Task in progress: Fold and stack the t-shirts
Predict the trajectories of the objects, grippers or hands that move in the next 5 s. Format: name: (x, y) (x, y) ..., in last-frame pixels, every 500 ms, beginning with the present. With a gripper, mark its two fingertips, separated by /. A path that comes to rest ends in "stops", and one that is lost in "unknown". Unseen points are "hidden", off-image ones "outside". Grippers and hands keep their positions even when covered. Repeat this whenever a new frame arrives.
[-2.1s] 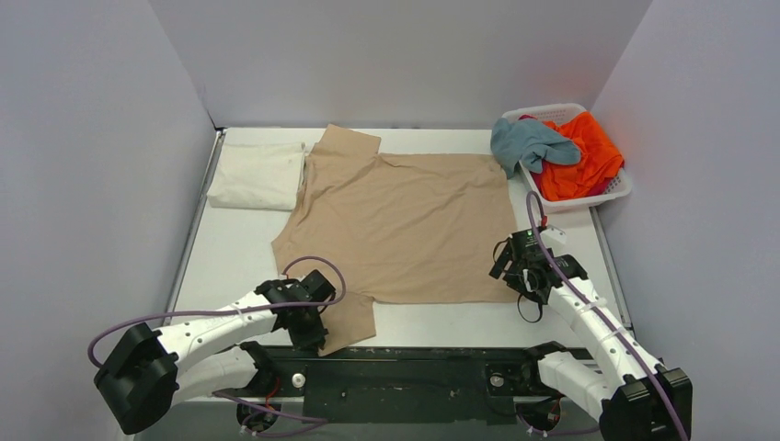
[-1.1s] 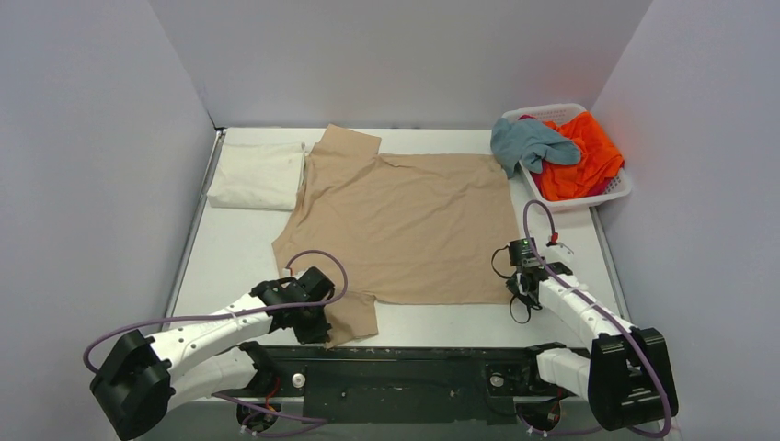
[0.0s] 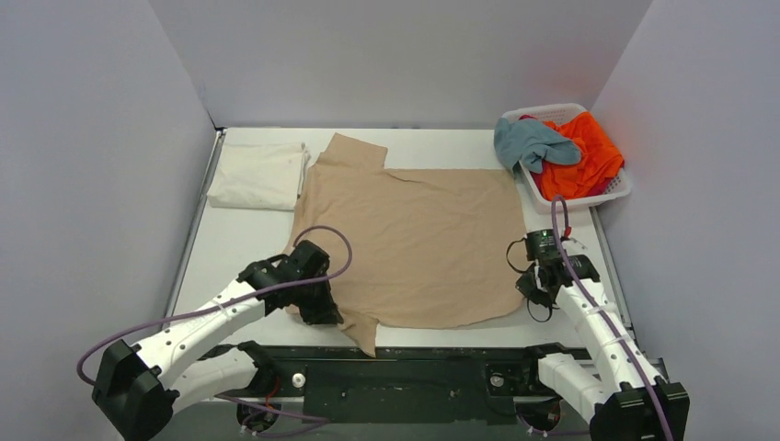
tan t-shirt: (401, 244) (401, 230) (401, 220) (401, 217) (401, 217) (401, 217) (401, 217) (402, 226) (400, 261) (397, 278) (397, 278)
robot's left gripper: (340, 321)/(340, 321) (337, 254)/(337, 254) (335, 226)/(335, 226) (337, 216)/(337, 216) (330, 208)/(347, 200) (315, 206)/(342, 192) (347, 231)/(373, 221) (352, 232)/(378, 223) (351, 292)/(379, 282) (321, 265)/(350, 251) (318, 253)/(347, 252)
robot's right gripper: (525, 291)/(525, 291) (520, 250)/(520, 250) (522, 234)/(522, 234) (525, 239)/(525, 239) (525, 236)/(526, 237) (518, 224)/(543, 243) (475, 243)/(501, 255) (478, 259)/(504, 270) (483, 295)/(509, 308) (465, 275)/(492, 285) (432, 276)/(460, 283)

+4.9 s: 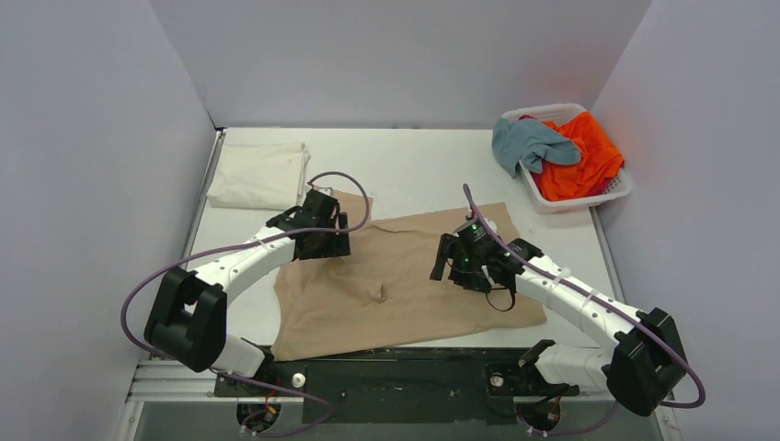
robot's left gripper: (318, 254)/(347, 251) (323, 245)/(345, 249) (337, 258)/(341, 259) (332, 254)/(332, 254) (316, 248)/(316, 248) (289, 222)/(321, 217) (311, 176)/(340, 170) (300, 185)/(326, 178) (309, 189)/(314, 187) (319, 196)/(319, 196) (323, 192)/(323, 192)
robot's right gripper: (432, 277)/(460, 283) (437, 275)/(465, 281) (440, 276)/(468, 282) (443, 276)/(471, 282) (443, 277)/(472, 283) (451, 265)/(480, 272) (481, 201)/(510, 211) (484, 191)/(510, 202) (486, 193)/(511, 205) (488, 188)/(511, 203) (486, 194)/(502, 207)

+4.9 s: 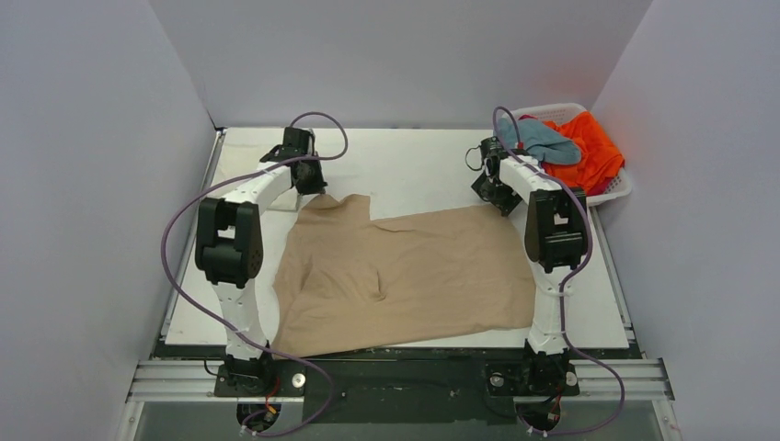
tan t-shirt: (397, 278) (397, 278) (397, 278) (397, 278) (398, 279) (401, 282) (405, 291) (406, 296) stops
robot's left gripper: (323, 190)/(323, 190) (321, 193)/(321, 193) (322, 194)/(322, 194) (320, 191)/(320, 191) (318, 190)/(318, 190) (326, 224)/(326, 224) (313, 259)/(313, 259) (305, 275)/(305, 275) (302, 273)/(302, 273) (298, 333)/(314, 322) (310, 311)/(335, 295)
robot's right gripper: (484, 193)/(502, 207) (491, 200)/(501, 207) (490, 201)/(500, 208) (489, 210)/(492, 213) (493, 213)/(493, 213) (494, 216)/(494, 216) (499, 230)/(499, 230) (507, 232)/(507, 232) (506, 228)/(506, 228) (514, 259)/(526, 264) (505, 253)/(530, 265)

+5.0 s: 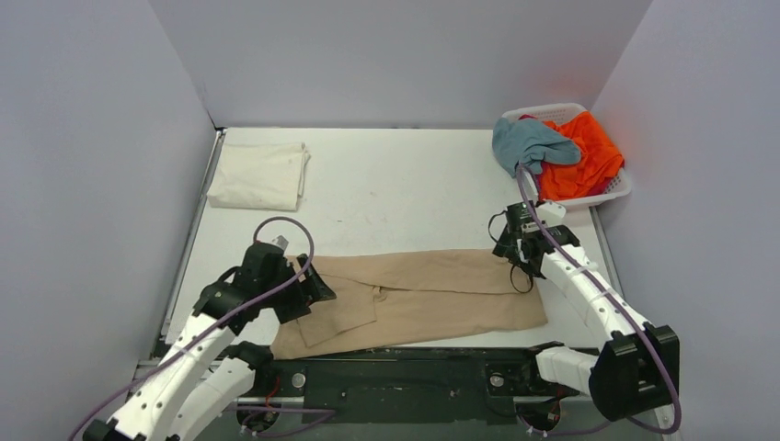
tan t-shirt: (406, 300) (407, 287) (409, 266) (408, 245) (408, 244) (408, 244) (408, 244) (408, 244) (407, 232) (406, 218) (406, 210)
robot's left gripper: (309, 311)/(335, 295) (323, 296)/(349, 279) (374, 175)/(396, 163) (409, 155)/(425, 140) (402, 153)/(422, 138) (364, 251)/(397, 247) (351, 345)/(379, 342) (368, 347)/(368, 347) (370, 345)/(370, 345) (369, 283)/(369, 283) (366, 232)/(366, 232)
robot's right gripper: (506, 253)/(531, 265) (483, 257)/(505, 267) (462, 294)/(483, 301) (398, 341)/(416, 337) (409, 303)/(431, 300) (445, 330)/(465, 332) (443, 339)/(455, 340) (451, 341)/(451, 341) (448, 342)/(448, 342) (441, 291)/(441, 291) (441, 228)/(441, 228)

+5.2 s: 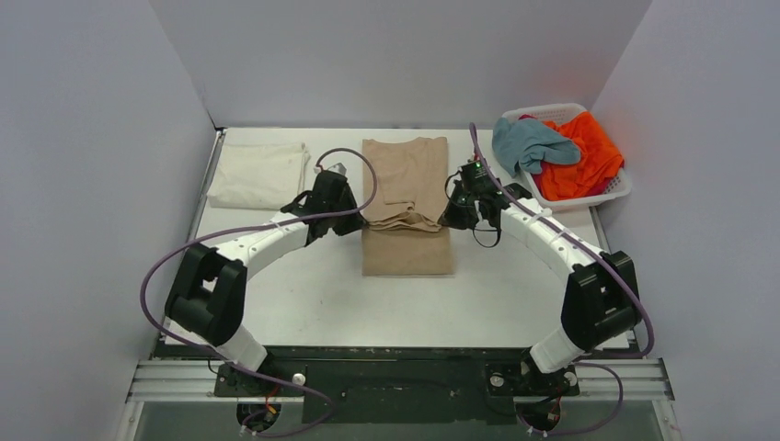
tan t-shirt: (406, 207) (406, 205) (406, 203) (406, 203) (406, 203) (406, 203) (406, 203) (406, 203) (406, 204) (406, 211) (404, 250)
robot's left gripper: (366, 224)/(366, 224) (371, 216)/(371, 216) (356, 215)/(380, 207) (337, 236)/(363, 226) (328, 263)/(355, 251) (343, 269)/(369, 259) (362, 259)/(369, 256) (366, 258)/(366, 258) (366, 258)/(366, 258) (363, 266)/(363, 266) (350, 304)/(350, 304)
robot's right gripper: (440, 220)/(440, 220) (441, 213)/(441, 213) (433, 205)/(452, 214) (422, 220)/(446, 226) (399, 181)/(422, 185) (444, 230)/(469, 237) (441, 260)/(453, 266) (443, 267)/(454, 272) (436, 260)/(447, 264) (443, 269)/(443, 269) (437, 310)/(437, 310)

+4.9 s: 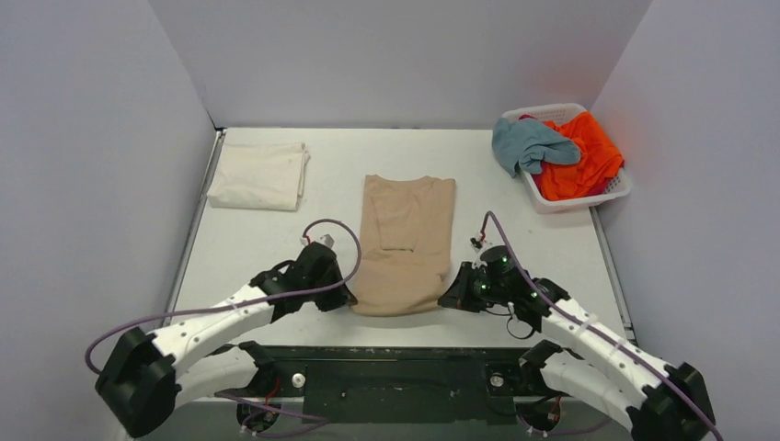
tan t-shirt: (405, 246) (402, 253) (403, 243) (404, 238) (404, 232) (404, 225) stops
robot's left gripper: (355, 300)/(355, 300) (346, 278)/(346, 278) (354, 226)/(354, 226) (362, 206)/(362, 206) (370, 196)/(370, 196) (355, 185)/(373, 172) (375, 182)/(397, 171) (374, 184)/(395, 174) (350, 176)/(376, 167) (337, 206)/(365, 199) (352, 219)/(376, 211)
robot's right gripper: (439, 302)/(439, 302) (441, 291)/(441, 291) (449, 253)/(449, 253) (450, 231)/(450, 231) (451, 214)/(451, 214) (444, 185)/(457, 196) (426, 186)/(441, 196) (425, 183)/(436, 193) (442, 158)/(466, 172) (477, 224)/(505, 238) (489, 245)/(520, 259)

